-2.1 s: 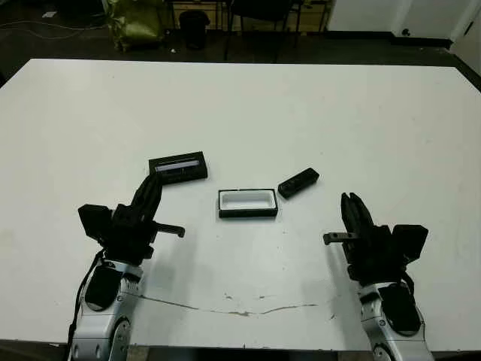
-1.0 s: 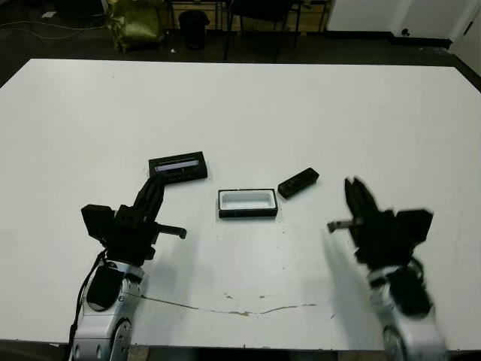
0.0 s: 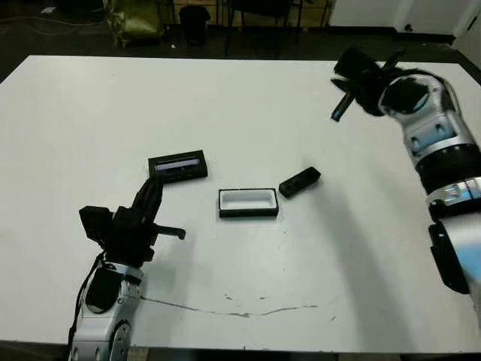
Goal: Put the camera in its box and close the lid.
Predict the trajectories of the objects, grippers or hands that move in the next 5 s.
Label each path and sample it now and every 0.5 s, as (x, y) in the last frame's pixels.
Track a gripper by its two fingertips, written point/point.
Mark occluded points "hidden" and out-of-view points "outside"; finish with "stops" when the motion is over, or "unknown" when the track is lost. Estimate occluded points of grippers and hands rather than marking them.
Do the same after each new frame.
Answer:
small black camera: (298, 183) (298, 183) (298, 183) (298, 183) (299, 183) (300, 186) (302, 190) (303, 195) (302, 200) (300, 203) (300, 204)
right gripper: (331, 80)/(336, 73) (309, 124)/(313, 118) (299, 153)/(302, 147) (300, 160)/(303, 154) (302, 164)/(304, 158) (305, 171)/(307, 164) (313, 178)/(314, 172) (315, 187)/(314, 181) (312, 195)/(310, 189) (314, 201)/(313, 195) (322, 188)/(322, 181)

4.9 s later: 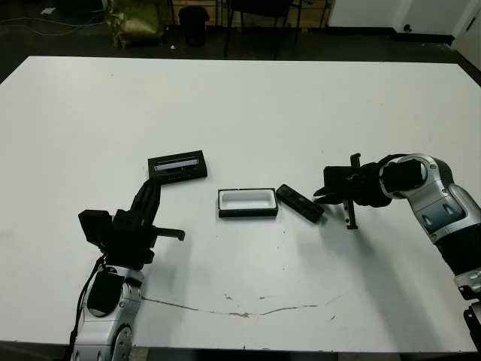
right gripper: (313, 202)/(313, 195) (356, 135)/(360, 128) (330, 159)/(336, 153) (313, 190)/(318, 185) (308, 195)/(320, 183) (299, 212)/(322, 184) (291, 224)/(322, 187) (291, 225)/(323, 191) (290, 227)/(322, 195) (288, 229)/(320, 197) (289, 228)/(318, 198)

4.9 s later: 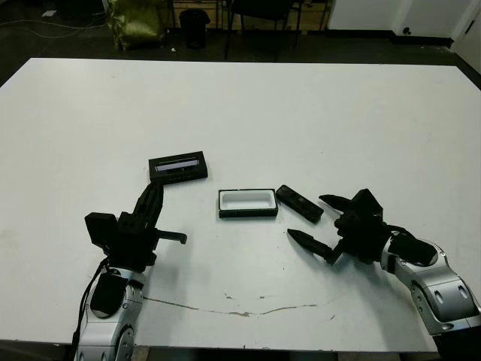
small black camera: (300, 204) (299, 204) (301, 204) (321, 174) (325, 122) (287, 149) (267, 168) (261, 182) (256, 188) (254, 192) (253, 195)
right gripper: (287, 229)/(319, 197) (295, 221)/(314, 203) (301, 217)/(315, 205) (321, 188)/(336, 175) (328, 138)/(343, 120) (295, 162)/(304, 141) (278, 179)/(282, 157) (272, 191)/(274, 171) (268, 196)/(269, 177) (267, 200)/(267, 180) (266, 202)/(265, 182)

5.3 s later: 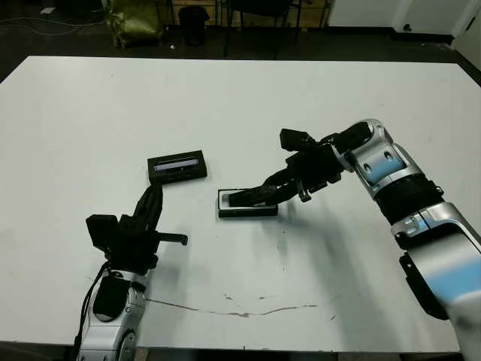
right gripper: (265, 203)/(264, 183) (260, 205)/(259, 184) (258, 205)/(256, 185) (257, 210)/(251, 184) (257, 219)/(251, 178) (257, 190)/(261, 148) (257, 151)/(272, 113) (254, 139)/(269, 115) (251, 166)/(254, 158) (255, 186)/(258, 178) (261, 202)/(263, 195)

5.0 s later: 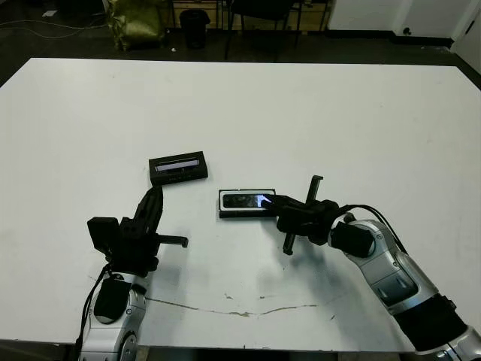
left gripper: (153, 187)/(161, 186) (151, 186)/(159, 185) (123, 139)/(131, 140) (106, 98)/(117, 104) (130, 93)/(152, 119) (152, 117)/(170, 154) (164, 135)/(177, 166) (165, 136)/(176, 170) (166, 139)/(177, 174) (164, 146)/(177, 181) (160, 147)/(173, 180)
right gripper: (261, 202)/(263, 195) (288, 165)/(294, 156) (326, 145)/(334, 138) (358, 128)/(367, 124) (360, 130)/(370, 125) (362, 132)/(371, 127) (362, 137)/(371, 132) (361, 143)/(370, 139) (361, 148)/(370, 145) (365, 153)/(373, 149) (369, 155)/(377, 152)

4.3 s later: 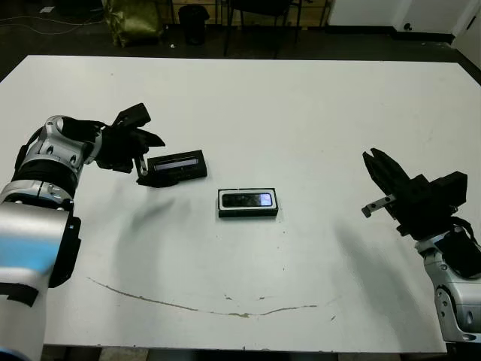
black box lid: (178, 168) (178, 168) (178, 167) (177, 165) (178, 165) (182, 164) (186, 163) (196, 155) (217, 156) (231, 173) (234, 175)
left gripper: (165, 145)/(179, 181) (162, 147)/(175, 180) (158, 148)/(171, 179) (159, 151)/(172, 181) (164, 156)/(176, 184) (167, 161)/(179, 182) (170, 160)/(182, 181) (179, 151)/(188, 174) (199, 149)/(203, 175) (214, 165)/(216, 193) (216, 167)/(219, 196)
right gripper: (364, 152)/(372, 148) (367, 154)/(375, 151) (371, 157)/(379, 153) (375, 155)/(383, 151) (380, 157)/(389, 154) (379, 158)/(388, 155) (373, 160)/(382, 157) (365, 165)/(373, 162) (357, 172)/(365, 169) stops

